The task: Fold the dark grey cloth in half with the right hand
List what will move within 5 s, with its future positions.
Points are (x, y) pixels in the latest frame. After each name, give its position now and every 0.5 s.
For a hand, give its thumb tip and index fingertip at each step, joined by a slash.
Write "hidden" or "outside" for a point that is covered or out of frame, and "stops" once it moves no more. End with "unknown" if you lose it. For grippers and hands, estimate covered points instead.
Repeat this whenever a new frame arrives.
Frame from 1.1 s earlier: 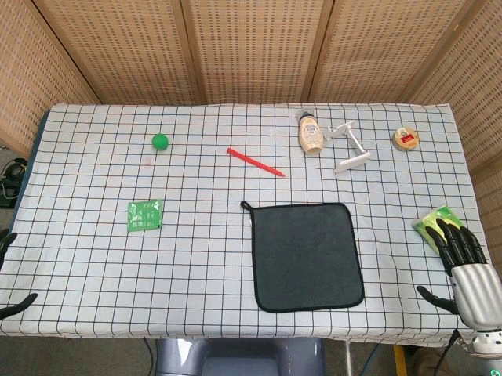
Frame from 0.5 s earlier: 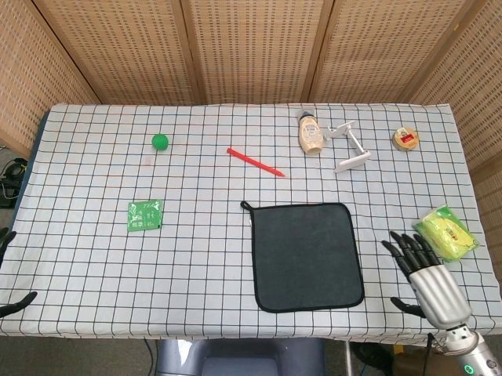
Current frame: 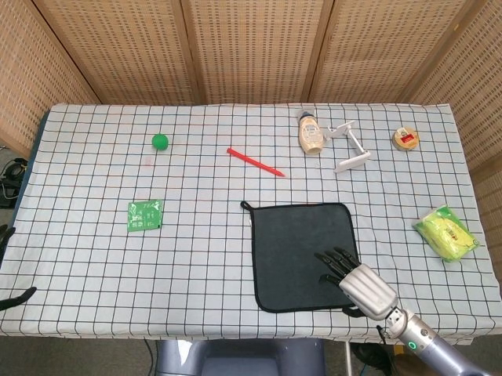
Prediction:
dark grey and yellow cloth: (305, 257) (305, 257) (305, 257) (305, 257) (305, 257) (304, 254) (303, 247) (301, 238) (302, 232) stops
right robot hand: (343, 310)/(321, 278) (326, 309)/(308, 286) (322, 310)/(306, 291) (322, 309)/(306, 293) (319, 304)/(307, 294) (316, 295)/(308, 287) (311, 273)/(304, 264) (303, 243)/(296, 232) (302, 222)/(296, 211) (301, 211)/(294, 200) (302, 212)/(292, 194)

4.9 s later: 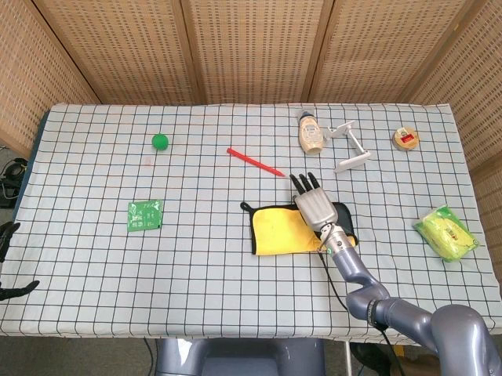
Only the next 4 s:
right robot hand: (301, 211)/(293, 199) (305, 218)/(286, 176) (322, 237)/(311, 190) (332, 248)/(320, 228) (328, 239)/(318, 228) (332, 227)/(326, 215) (347, 216)/(344, 199) (346, 222)/(347, 176) (345, 219)/(346, 170)

